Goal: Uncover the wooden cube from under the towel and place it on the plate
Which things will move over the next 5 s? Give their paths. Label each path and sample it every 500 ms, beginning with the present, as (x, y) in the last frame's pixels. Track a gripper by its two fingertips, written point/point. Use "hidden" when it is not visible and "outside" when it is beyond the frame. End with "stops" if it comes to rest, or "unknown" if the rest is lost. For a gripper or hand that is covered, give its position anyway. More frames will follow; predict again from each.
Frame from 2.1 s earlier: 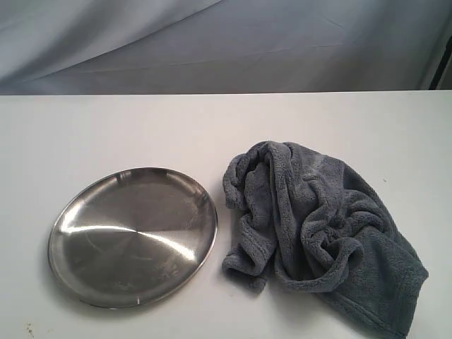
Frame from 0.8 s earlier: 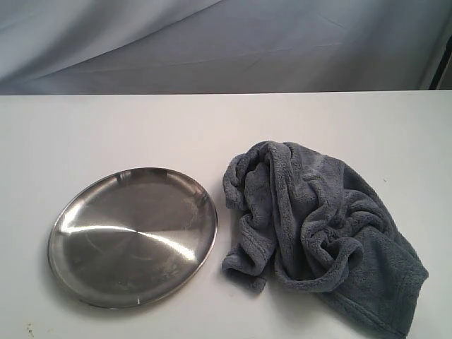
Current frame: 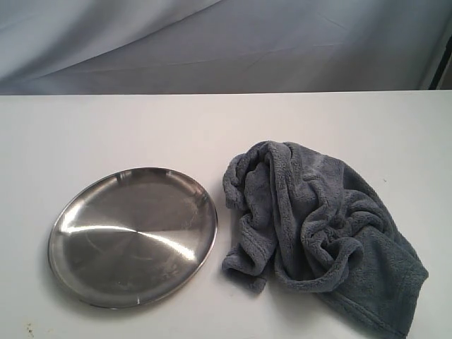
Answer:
robot's right gripper: outside outside outside (376, 68)/(376, 68) (368, 57)/(368, 57) (380, 27)/(380, 27) (348, 98)/(348, 98) (287, 115)/(287, 115) (290, 107)/(290, 107) (323, 183)/(323, 183) (250, 161)/(250, 161)

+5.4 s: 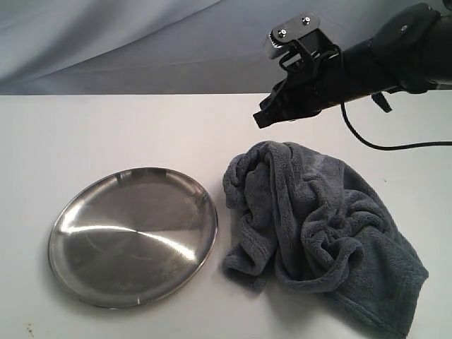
gray towel: (322, 232) (322, 232) (322, 232) (322, 232) (322, 232) (322, 232) (321, 233) (319, 231) (308, 212) (307, 191) (300, 131)
robot's right gripper: (265, 109)/(265, 109) (288, 138)/(288, 138) (316, 200)/(316, 200) (309, 200)/(317, 188) (267, 169)/(294, 124) (258, 178)/(292, 142) (271, 168)/(282, 156) (276, 158)/(278, 155) (282, 115)/(285, 112) (287, 75)/(290, 71) outside

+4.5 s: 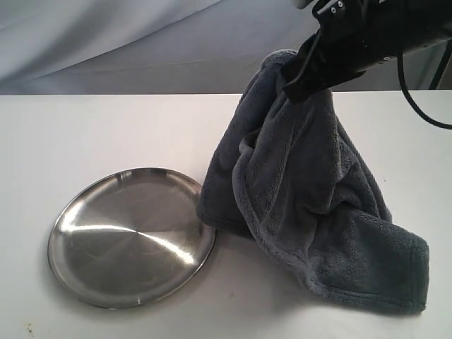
gray towel: (307, 191) (300, 131) (369, 129) (438, 127) (370, 168) (335, 244) (330, 278) stops
robot's right gripper: (287, 75)/(290, 71) outside outside outside outside (325, 159)/(327, 155) (332, 314)/(333, 309) (314, 292)/(320, 281) (316, 323)/(334, 284) (326, 228)/(345, 188) (344, 87)/(344, 87)

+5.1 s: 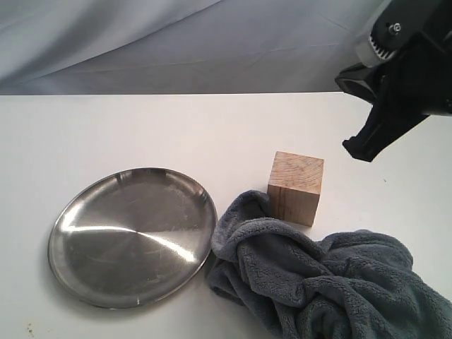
robot's right gripper: (344, 81)/(344, 81) (342, 131)/(342, 131) (309, 147)/(359, 101) (306, 175)/(348, 130) (301, 159)/(349, 120) (309, 156)/(332, 113) (297, 176)/(320, 140) (299, 178)/(312, 131) (285, 192)/(296, 144) (284, 201)/(300, 157) (285, 197)/(300, 162)

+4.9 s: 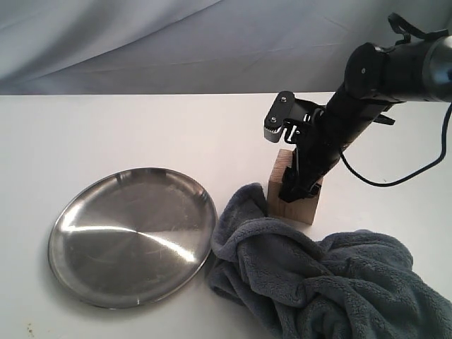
wooden cube: (295, 187) (297, 152) (234, 149) (189, 172) (130, 186) (143, 206) (136, 210) (132, 211) stops
robot's right gripper: (285, 197)/(300, 162) (287, 164)/(304, 126) (229, 152)/(243, 109) (179, 191)/(193, 146) (119, 198)/(140, 155) (132, 218)/(150, 177) (126, 223)/(144, 181) (121, 224)/(140, 181) (116, 225)/(142, 172) (104, 209)/(135, 157) (93, 177)/(126, 120)

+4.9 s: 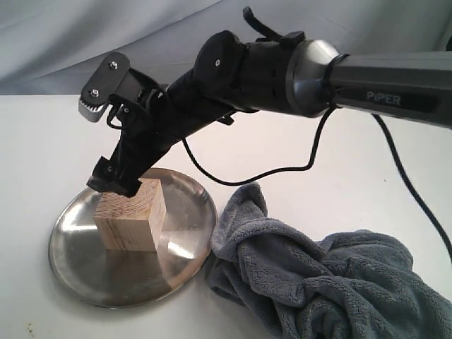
robot's right gripper: (95, 184)/(128, 130) (126, 71)/(170, 8) (266, 10)/outside outside (410, 39)/(430, 29) outside outside outside outside outside outside

